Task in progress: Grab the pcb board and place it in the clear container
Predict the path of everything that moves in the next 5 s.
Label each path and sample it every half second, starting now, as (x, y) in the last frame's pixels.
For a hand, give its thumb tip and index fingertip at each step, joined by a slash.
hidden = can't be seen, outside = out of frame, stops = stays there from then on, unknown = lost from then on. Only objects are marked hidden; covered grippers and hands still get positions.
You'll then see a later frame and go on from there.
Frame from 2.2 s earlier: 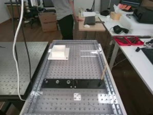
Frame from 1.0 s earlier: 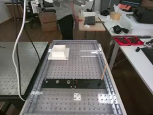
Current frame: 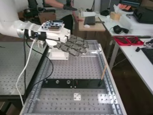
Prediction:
five-fingered robot hand: (73, 48)/(79, 48) (73, 57)/(79, 57) (74, 67)/(78, 66) (74, 75)/(78, 74) (75, 78)/(79, 77) (76, 79)/(79, 79) (76, 81)/(79, 81) stops
human hand in black glove on the left: (73, 10)/(77, 10) (74, 14)/(78, 13) (75, 17)/(79, 17) (76, 21)/(79, 20) (76, 22)/(79, 21) (76, 23)/(80, 22) stops

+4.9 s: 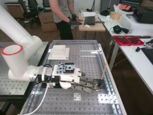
small red pcb board: hidden hidden hidden (77, 35) (80, 40) (81, 45) (82, 49) hidden hidden hidden hidden
five-fingered robot hand: (76, 82)/(78, 82) (76, 81)/(79, 80) (74, 55)/(76, 55) (75, 38)/(78, 37) (79, 39)/(81, 39) (80, 44)/(83, 44) (81, 49)/(85, 48) (79, 42)/(85, 41) (73, 35)/(82, 32) (67, 31)/(78, 26) (64, 26)/(76, 21)
human hand in black glove on the left: (77, 24)/(80, 23) (77, 21)/(81, 20) (77, 10)/(80, 8) (77, 9)/(80, 7) (78, 11)/(81, 10) (79, 13)/(82, 12) (79, 13)/(82, 13) (76, 8)/(80, 7) outside outside outside
bare human hand on the right: (78, 22)/(83, 21) (78, 22)/(83, 21) (78, 22)/(83, 21) (78, 22)/(83, 21) (78, 22)/(83, 21) (78, 21)/(83, 20) (81, 20)/(85, 19) (84, 21)/(89, 19) outside outside outside

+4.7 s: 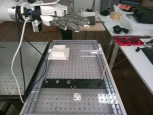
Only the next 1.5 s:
five-fingered robot hand: (65, 29)/(76, 23) (63, 23)/(75, 20) stops

